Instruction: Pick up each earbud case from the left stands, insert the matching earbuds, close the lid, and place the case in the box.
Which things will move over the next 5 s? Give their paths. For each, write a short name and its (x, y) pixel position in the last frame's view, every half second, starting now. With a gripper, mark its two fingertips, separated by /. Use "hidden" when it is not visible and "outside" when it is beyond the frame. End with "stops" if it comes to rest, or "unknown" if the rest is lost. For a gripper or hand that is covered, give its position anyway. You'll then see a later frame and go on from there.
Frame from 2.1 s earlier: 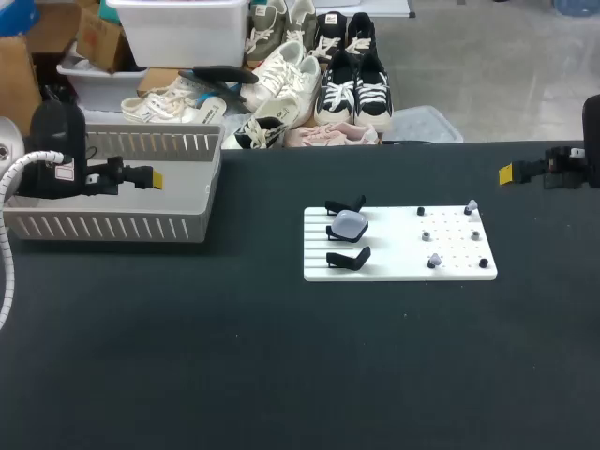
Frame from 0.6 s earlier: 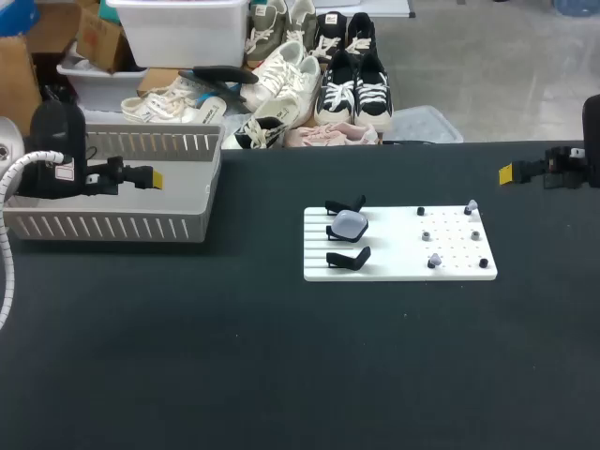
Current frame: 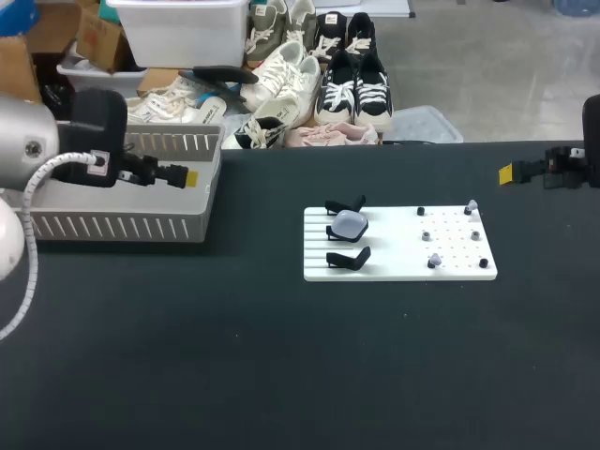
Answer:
lavender earbud case: (349, 225) (349, 225) (349, 225) (349, 225) (349, 225) (349, 225) (349, 225) (349, 225) (349, 225) (348, 220) (341, 208)
robot's left gripper: (154, 169)/(193, 179) (217, 160)/(241, 189) (262, 168)/(272, 202) (295, 180)/(298, 214) (321, 197)/(321, 228) (328, 204)/(327, 233) (335, 210)/(333, 237) (342, 213)/(341, 235) (345, 215)/(344, 234) (346, 220)/(346, 231) (337, 201)/(336, 212)

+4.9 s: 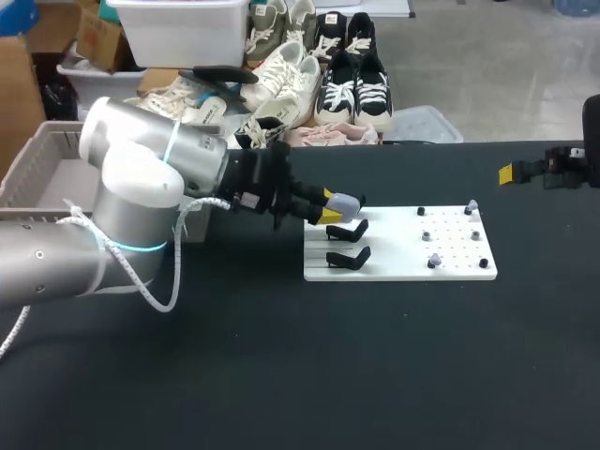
lavender earbud case: (342, 208) (336, 205) (334, 214) (334, 217) (341, 217) (359, 220) (363, 223) (367, 224) stops
robot's left gripper: (339, 207)/(339, 218) (334, 196)/(332, 209) (333, 213)/(332, 227) (332, 214)/(331, 228) (341, 214)/(340, 228) (357, 217)/(357, 231) (361, 219)/(361, 233) (366, 220)/(366, 234) stops
robot's right gripper: (503, 178)/(544, 182) (503, 178)/(544, 182) (503, 178)/(544, 181) (503, 178)/(544, 181) (503, 178)/(544, 181) (503, 178)/(544, 181) (485, 188)/(524, 184) (447, 213)/(482, 194) (421, 234)/(455, 210) (399, 238)/(435, 212) (381, 239)/(417, 213)

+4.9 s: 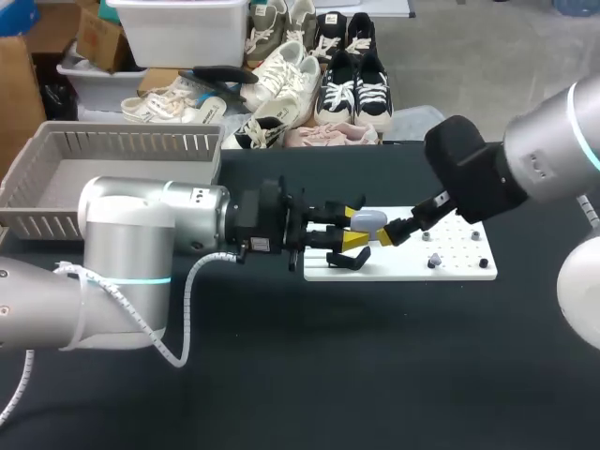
robot's right gripper: (382, 238)/(419, 211) (375, 234)/(413, 210) (374, 233)/(413, 210) (375, 231)/(415, 208) (374, 217)/(415, 196) (414, 187)/(456, 158) (450, 192)/(499, 162) (451, 206)/(500, 181) (451, 208)/(500, 188) (462, 207)/(492, 195) (463, 208)/(485, 199)

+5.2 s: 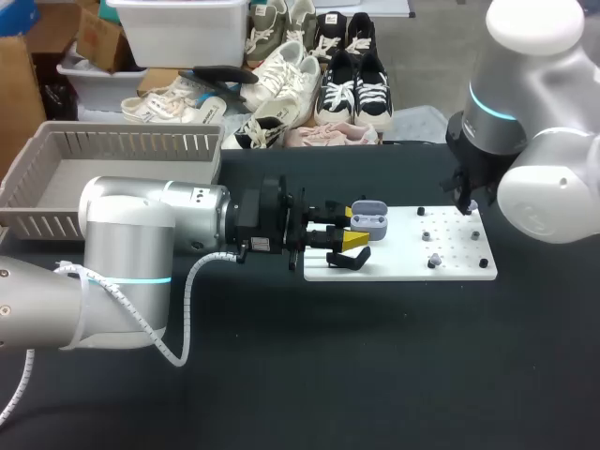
lavender earbud: (472, 205) (472, 205) (472, 205) (472, 205) (473, 205) (476, 202) (479, 203) (480, 209) (484, 211) (483, 214) (479, 215)
robot's right gripper: (465, 209)/(485, 200) (465, 208)/(484, 200) (466, 209)/(482, 202) (468, 210)/(481, 205) (471, 209)/(478, 206) (473, 204)/(481, 201) (478, 206)/(487, 202) (474, 209)/(483, 206) (475, 213)/(484, 210) (481, 220)/(491, 220) (477, 217)/(487, 216)

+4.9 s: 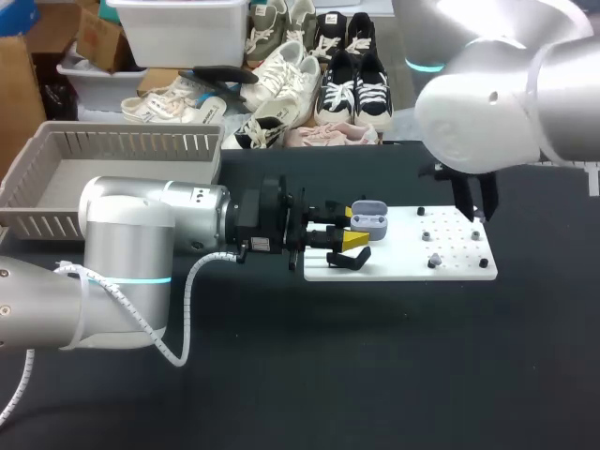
lavender earbud: (479, 216) (479, 212) (466, 177) (415, 188) (374, 201) (370, 201) (372, 202) (360, 198) (369, 205) (376, 212) (376, 211)
robot's right gripper: (477, 217)/(487, 216) (477, 214)/(487, 213) (464, 177)/(475, 177) (411, 188)/(422, 188) (371, 202)/(382, 203) (369, 202)/(380, 202) (372, 203)/(382, 206) (359, 199)/(369, 201) (370, 204)/(380, 207) (376, 211)/(386, 214) (376, 212)/(386, 214)

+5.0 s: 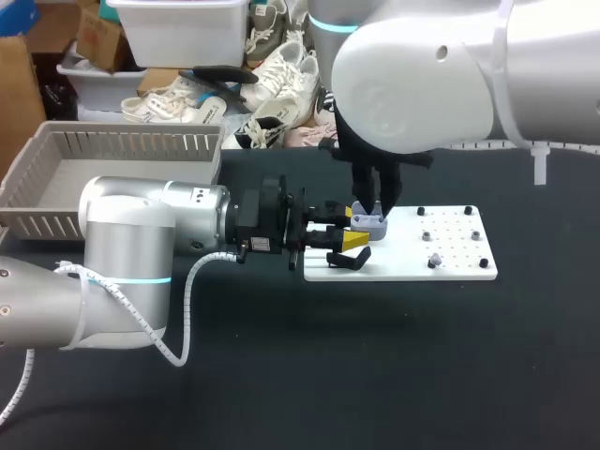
robot's right gripper: (376, 212)/(386, 214) (374, 213)/(384, 215) (375, 215)/(385, 217) (374, 218)/(384, 220) (373, 220)/(383, 222) (376, 199)/(401, 205) (415, 207)/(456, 218) (441, 226)/(480, 241) (435, 251)/(470, 264) (432, 253)/(457, 266) (433, 251)/(457, 266)

